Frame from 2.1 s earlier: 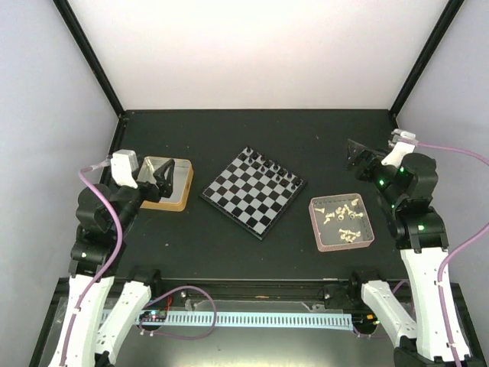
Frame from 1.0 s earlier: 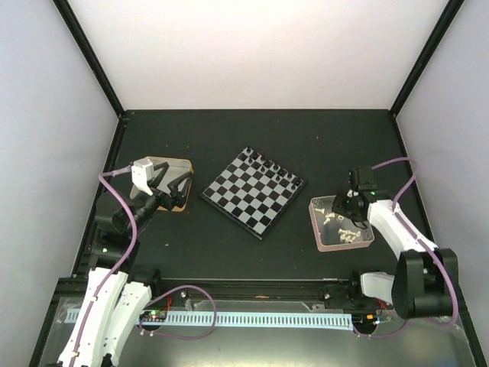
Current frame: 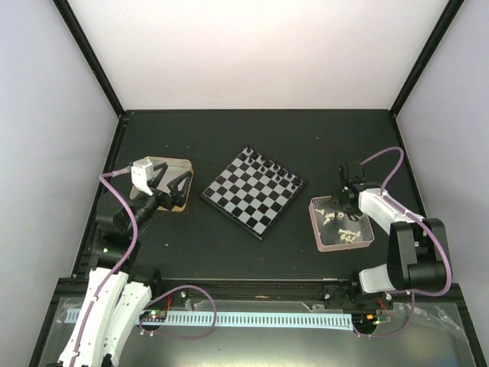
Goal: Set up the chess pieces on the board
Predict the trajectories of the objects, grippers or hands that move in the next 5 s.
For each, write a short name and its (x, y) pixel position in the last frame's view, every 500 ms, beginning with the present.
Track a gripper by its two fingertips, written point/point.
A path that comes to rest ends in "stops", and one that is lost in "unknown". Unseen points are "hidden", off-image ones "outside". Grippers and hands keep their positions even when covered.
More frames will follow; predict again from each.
left gripper: (166, 164)/(190, 172) (165, 164)/(190, 171) (161, 164)/(186, 169) (152, 162)/(172, 168) (143, 161)/(156, 168) (135, 159)/(141, 168) (139, 161)/(144, 167) (177, 172)/(178, 178) (209, 187)/(208, 195) stops
right gripper: (333, 203)/(337, 209) (331, 201)/(335, 206) (307, 188)/(310, 193) (266, 186)/(269, 191) (236, 187)/(240, 191) (206, 188)/(211, 192) (206, 189)/(210, 193) (234, 191)/(240, 198) (273, 190)/(277, 199) (283, 187)/(287, 196) (285, 187)/(288, 195)

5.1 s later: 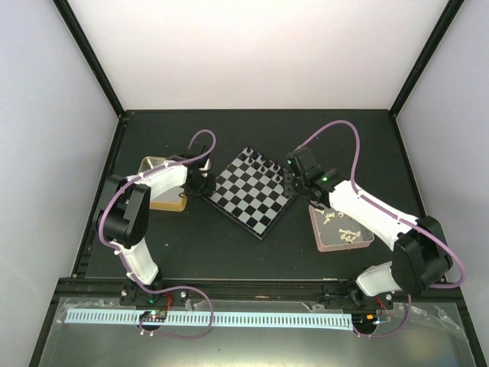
left gripper: (212, 188)/(209, 194) (211, 185)/(209, 192) (209, 169)/(207, 180) (208, 158)/(203, 168) (213, 160)/(209, 170) (227, 164)/(223, 174) (242, 166)/(237, 175) (238, 166)/(232, 176) (235, 167)/(229, 176) (234, 167)/(228, 176) (231, 170)/(227, 178)
right gripper: (285, 187)/(289, 195) (298, 188)/(302, 196) (329, 198)/(335, 205) (332, 209)/(338, 214) (332, 207)/(336, 211) (325, 193)/(326, 197) (303, 183)/(302, 187) (274, 203)/(276, 207) (256, 216)/(260, 220) (255, 214)/(259, 218) (253, 212)/(257, 215)

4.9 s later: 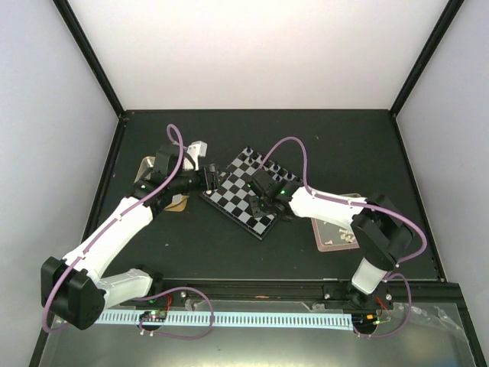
left gripper: (231, 170)/(227, 178) (230, 172)/(225, 180) (228, 174)/(224, 182) (218, 174)/(216, 183) (194, 171)/(194, 183) (184, 169)/(186, 180) (183, 168)/(186, 180) (183, 168)/(186, 180) (183, 168)/(186, 180) (183, 168)/(186, 180) (208, 183)/(208, 193)
right gripper: (254, 212)/(258, 215) (252, 211)/(256, 214) (250, 211)/(254, 214) (243, 204)/(247, 207) (230, 198)/(234, 201) (227, 209)/(231, 212) (227, 212)/(231, 215) (228, 212)/(232, 215) (228, 212)/(233, 216) (228, 213)/(234, 217) (246, 201)/(250, 207)

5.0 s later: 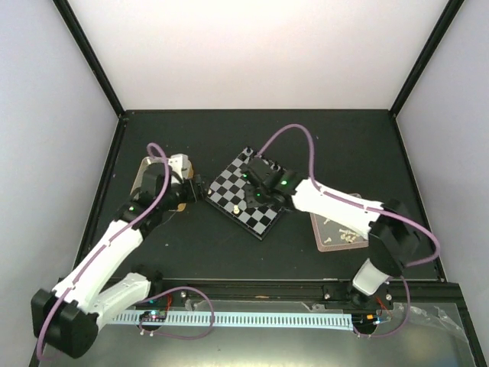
left gripper: (209, 184)/(209, 193) (237, 192)/(237, 202) (244, 203)/(240, 211) (243, 205)/(237, 212) (242, 207)/(234, 212) (242, 204)/(235, 210) (239, 194)/(234, 202) (229, 181)/(226, 193) (225, 175)/(220, 188) (225, 175)/(220, 188) (240, 186)/(236, 198)
right gripper: (247, 200)/(251, 206) (314, 197)/(319, 203) (318, 199)/(323, 205) (317, 199)/(323, 205) (317, 199)/(323, 206) (316, 201)/(321, 207) (318, 204)/(324, 210) (323, 208)/(330, 214) (324, 212)/(330, 218) stops

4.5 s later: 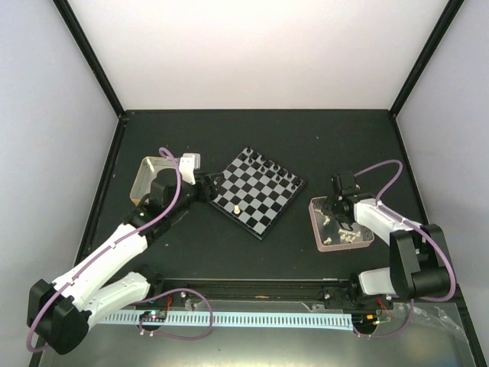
small white chess piece: hidden (327, 216) hidden hidden hidden hidden (283, 196) hidden (273, 200) hidden hidden
left gripper: (225, 175)/(220, 188) (240, 187)/(237, 198) (244, 189)/(240, 200) (244, 189)/(240, 200) (245, 187)/(241, 198) (250, 184)/(247, 195) (271, 184)/(269, 189) (275, 195)/(273, 199) (274, 197)/(272, 200) (254, 196)/(252, 199) (224, 195)/(220, 199)
right gripper: (323, 212)/(329, 216) (325, 212)/(329, 216) (324, 213)/(328, 217) (322, 214)/(327, 218) (321, 211)/(324, 215) (315, 206)/(317, 210) (285, 196)/(284, 201) (275, 199)/(273, 204) (278, 197)/(272, 207) (286, 195)/(279, 207) (293, 193)/(291, 204)

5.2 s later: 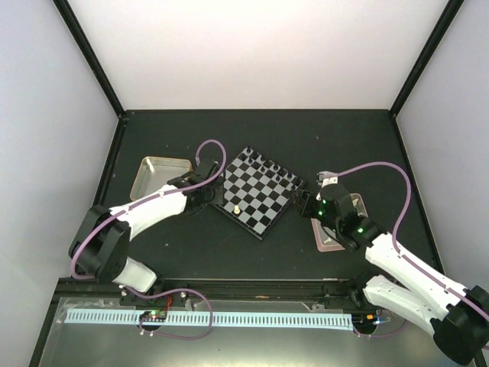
left gripper: (220, 196)/(217, 200) (219, 196)/(215, 200) (219, 196)/(215, 200) (219, 195)/(215, 202) (220, 192)/(215, 202) (221, 182)/(217, 194) (223, 176)/(219, 190) (225, 177)/(221, 190) (227, 178)/(223, 191) (229, 185)/(225, 197) (231, 190)/(226, 203)
right gripper: (294, 191)/(291, 203) (290, 188)/(287, 200) (290, 187)/(287, 200) (291, 187)/(288, 200) (297, 190)/(295, 201) (313, 199)/(315, 208) (323, 207)/(328, 214) (320, 212)/(326, 219) (319, 216)/(324, 222) (320, 221)/(325, 226) (318, 223)/(323, 228)

